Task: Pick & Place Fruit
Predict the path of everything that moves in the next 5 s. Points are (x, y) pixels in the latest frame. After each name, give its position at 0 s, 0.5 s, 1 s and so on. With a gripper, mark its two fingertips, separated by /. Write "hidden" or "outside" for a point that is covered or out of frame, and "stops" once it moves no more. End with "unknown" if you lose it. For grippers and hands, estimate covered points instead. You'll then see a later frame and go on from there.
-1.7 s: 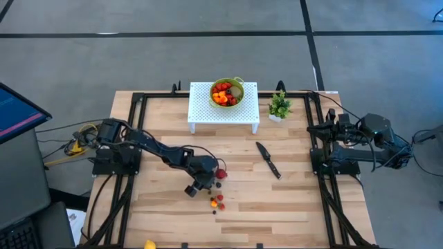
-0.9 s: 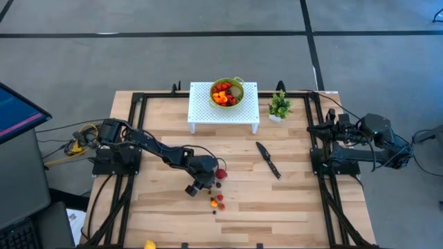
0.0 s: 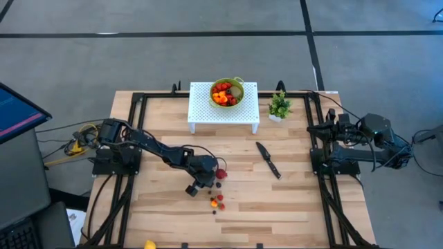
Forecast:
dark blackberry: (213, 183) (218, 144) (222, 106) (225, 90) (227, 89) stops
robot's left gripper: (212, 186)/(211, 187) (217, 178)/(216, 180) (228, 109)/(229, 111) (225, 85)/(226, 87) (223, 88)/(224, 90) (222, 88)/(223, 91) (224, 91)/(227, 96) (227, 141)/(225, 148) (225, 165)/(220, 178) stops

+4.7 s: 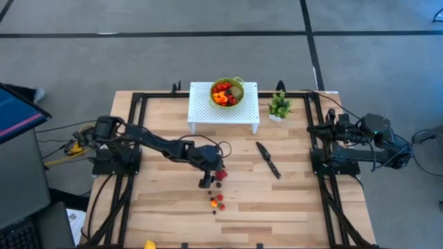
large dark red fruit: (221, 174) (221, 174) (221, 174) (221, 174) (221, 174) (221, 173) (222, 173) (225, 172) (232, 167) (227, 114) (223, 88)
robot's left gripper: (224, 168)/(221, 180) (224, 166)/(221, 181) (223, 168)/(220, 182) (224, 171)/(221, 181) (224, 170)/(221, 182) (225, 171)/(222, 181) (225, 171)/(223, 180) (226, 171)/(224, 180) (237, 163)/(235, 173) (231, 105)/(234, 116) (227, 71)/(232, 80)

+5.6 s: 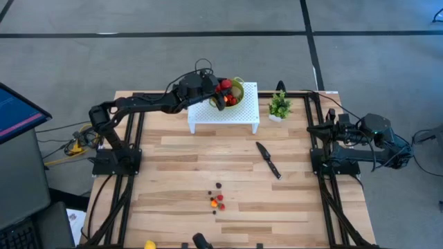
robot's left gripper: (227, 80)/(232, 88) (226, 83)/(231, 91) (225, 79)/(231, 89) (227, 96)/(230, 107) (227, 139)/(225, 152) (217, 169)/(212, 179) (218, 176)/(214, 185) (221, 181)/(217, 189) (221, 184)/(218, 191) (221, 186)/(219, 190) (222, 183)/(219, 189)

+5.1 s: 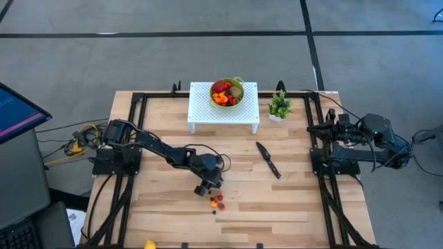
dark blackberry: (219, 185) (219, 184) (223, 178) (222, 129) (219, 84) (217, 88) (216, 92) (215, 95) stops
robot's left gripper: (223, 182)/(219, 188) (222, 183)/(220, 188) (223, 182)/(220, 187) (234, 126)/(234, 132) (222, 77)/(225, 81) (225, 86)/(228, 90) (224, 87)/(227, 93) (227, 108)/(228, 116) (216, 171)/(212, 179) (210, 188)/(205, 194) (213, 191)/(208, 196)

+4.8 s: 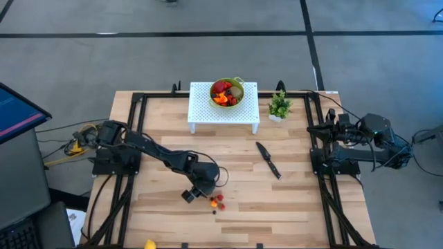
small blueberry: (210, 192) (210, 192) (210, 192) (210, 192) (210, 192) (228, 161) (221, 106) (222, 85) (229, 91) (229, 91) hidden
robot's left gripper: (211, 192)/(206, 197) (213, 192)/(208, 197) (212, 192)/(208, 197) (212, 192)/(210, 195) (212, 193)/(210, 195) (231, 160)/(230, 163) (223, 97)/(224, 100) (224, 86)/(225, 89) (226, 91)/(227, 93) stops

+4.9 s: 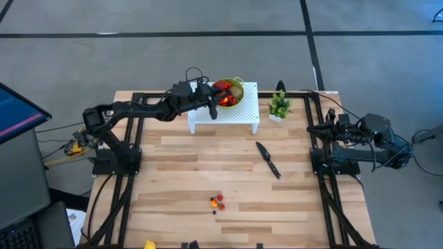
robot's left gripper: (225, 91)/(228, 95) (229, 101)/(230, 108) (225, 158)/(221, 165) (222, 172)/(217, 185) (212, 189)/(205, 198) (215, 195)/(208, 202) (215, 197)/(208, 204) (219, 191)/(213, 199) (218, 194)/(211, 205) (218, 197)/(211, 209) (218, 199)/(211, 210)

